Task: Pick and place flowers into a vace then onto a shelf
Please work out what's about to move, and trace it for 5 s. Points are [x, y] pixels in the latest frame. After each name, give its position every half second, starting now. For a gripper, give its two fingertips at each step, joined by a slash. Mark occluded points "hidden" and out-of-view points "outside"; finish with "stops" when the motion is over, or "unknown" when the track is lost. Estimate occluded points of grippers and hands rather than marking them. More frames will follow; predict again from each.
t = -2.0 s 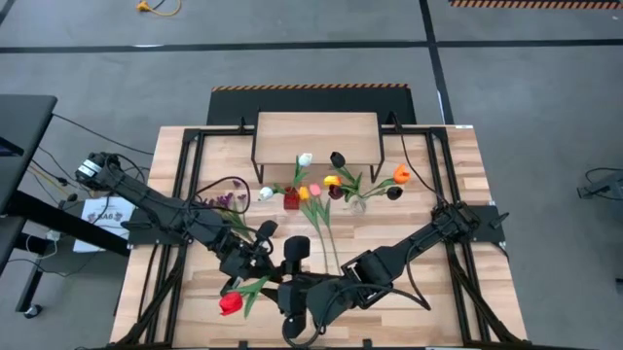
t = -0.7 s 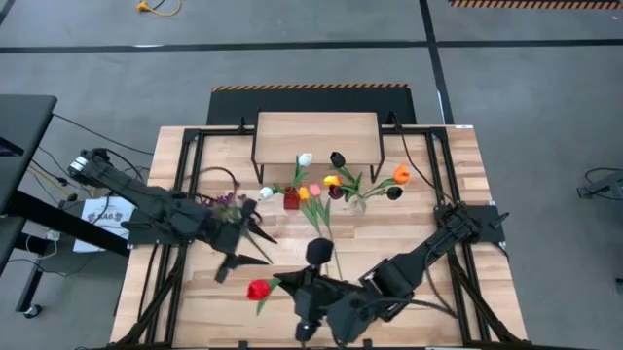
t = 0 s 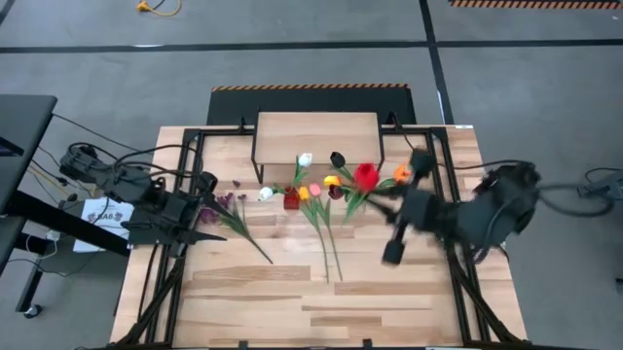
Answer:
red tulip: [361, 192] [378, 172] [393, 137] [411, 129] [400, 125] [394, 130] [388, 136] [381, 146] [378, 148] [376, 149] [373, 153]
robot's left gripper: [236, 220]/[228, 239] [233, 219]/[226, 238] [232, 223]/[224, 242] [233, 220]/[224, 239] [230, 206]/[223, 225] [225, 192]/[221, 212] stops
robot's right gripper: [354, 193]/[355, 192] [380, 163]/[380, 162] [385, 135]/[385, 134] [397, 131]/[397, 130] [392, 126]/[392, 126] [387, 126]/[387, 125] [379, 137]/[379, 136] [374, 151]/[374, 151] [375, 152]/[374, 152] [368, 153]/[368, 152] [369, 156]/[366, 153]

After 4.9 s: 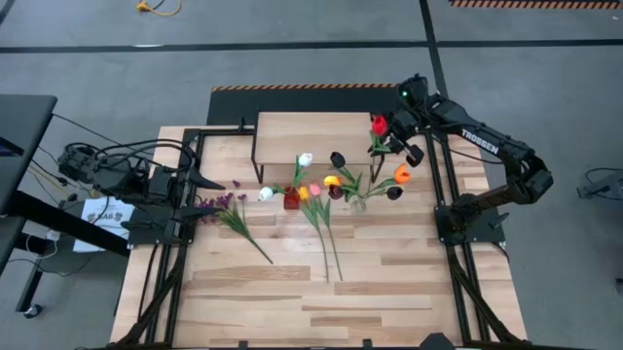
red tulip: [376, 150] [366, 162] [358, 172] [357, 176] stops
robot's left gripper: [226, 189]/[222, 209] [226, 189]/[222, 209] [225, 188]/[222, 207] [226, 188]/[222, 207] [226, 185]/[223, 205] [226, 199]/[220, 218] [220, 200]/[213, 218] [215, 212]/[205, 229] [214, 215]/[204, 232] stops
robot's right gripper: [370, 155]/[367, 152] [366, 156]/[363, 151] [366, 163]/[360, 154] [377, 155]/[371, 143] [389, 97]/[393, 87] [375, 141]/[378, 130] [364, 184]/[366, 173] [355, 231]/[358, 220] [350, 272]/[353, 261] [346, 292]/[349, 282] [345, 298]/[348, 289]

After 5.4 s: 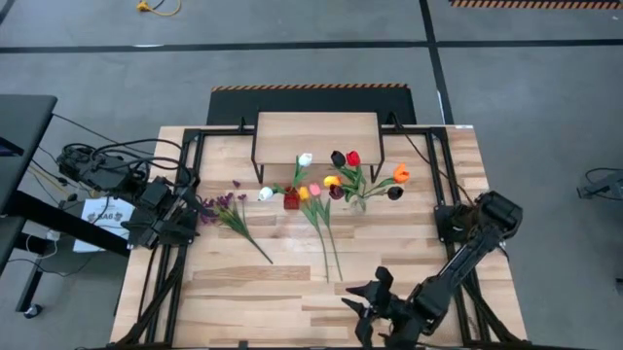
pink tulip: [327, 225] [327, 225] [326, 225] [325, 226] [332, 233] [337, 241] [330, 246] [310, 259] [272, 279] [231, 279] [200, 247]
yellow tulip: [315, 226] [315, 226] [315, 226] [315, 227] [312, 238] [309, 250] stops
robot's left gripper: [213, 218]/[202, 235] [213, 218]/[202, 235] [213, 218]/[202, 235] [213, 218]/[202, 235] [213, 218]/[202, 235] [218, 221]/[207, 238] [219, 222]/[209, 239] [219, 222]/[209, 239] [219, 222]/[209, 239] [224, 209]/[216, 228] [231, 219]/[223, 240]
robot's right gripper: [342, 297]/[345, 289] [334, 266]/[340, 261] [332, 258]/[338, 253] [340, 258]/[340, 258] [352, 264]/[352, 264] [360, 269]/[360, 269] [362, 275]/[362, 275] [351, 279]/[351, 279] [330, 297]/[330, 297] [306, 277]/[306, 277] [280, 242]/[280, 242]

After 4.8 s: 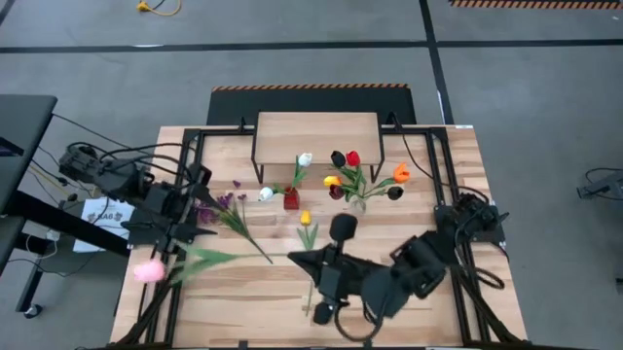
pink tulip: [207, 260] [189, 227] [191, 228] [202, 218] [191, 192] [198, 173] [214, 184] [232, 201] [256, 200] [289, 173] [323, 146]
robot's left gripper: [227, 213]/[219, 233] [232, 224]/[223, 246] [222, 217]/[214, 240] [227, 221]/[226, 222] [220, 193]/[220, 193] [220, 175]/[220, 175] [230, 172]/[230, 172] [245, 193]/[245, 193] [263, 224]/[263, 224] [309, 184]/[309, 184] [345, 147]/[345, 147]
robot's right gripper: [289, 254]/[289, 254] [274, 226]/[274, 226] [275, 226]/[275, 226] [277, 231]/[277, 229] [307, 245]/[309, 233] [348, 251]/[352, 245] [364, 256]/[367, 246] [361, 266]/[364, 255] [366, 304]/[364, 292] [376, 294]/[373, 283] [380, 289]/[378, 277]

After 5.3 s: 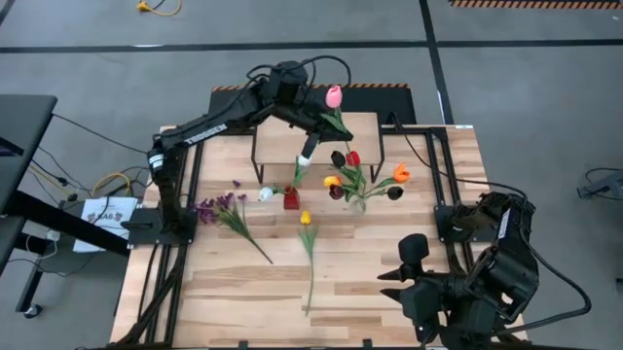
pink tulip: [343, 129] [346, 134] [350, 143] [355, 156] [360, 167] [359, 171] [359, 179] [358, 183] [357, 187] [357, 190] [358, 197]
robot's left gripper: [350, 140]/[350, 140] [355, 144]/[355, 144] [357, 145]/[357, 145] [364, 157]/[364, 157] [366, 166]/[366, 166] [366, 167]/[365, 170] [366, 171]/[364, 179] [355, 172]/[353, 180] [353, 175]/[350, 184] [348, 177]/[345, 186] [334, 177]/[330, 192]
robot's right gripper: [381, 290]/[379, 278] [385, 295]/[382, 283] [401, 294]/[397, 282] stops

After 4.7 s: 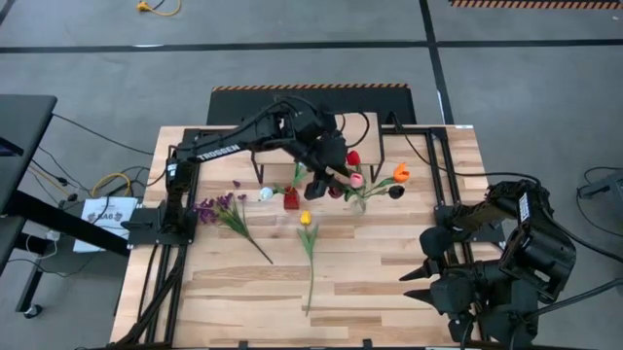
robot's left gripper: [346, 178]/[343, 189] [322, 176]/[318, 192] [289, 172]/[285, 194] [249, 181]/[244, 203] [203, 189]/[194, 209] [187, 200]/[174, 218] [189, 205]/[176, 222] stops
robot's right gripper: [405, 293]/[401, 281] [401, 289]/[398, 276] [362, 250]/[365, 240] [331, 280]/[337, 272] [306, 286]/[310, 283] [298, 268]/[302, 266] [304, 260]/[308, 258] [295, 261]/[307, 255] [288, 267]/[300, 259] [304, 263]/[313, 258] [306, 261]/[314, 256]

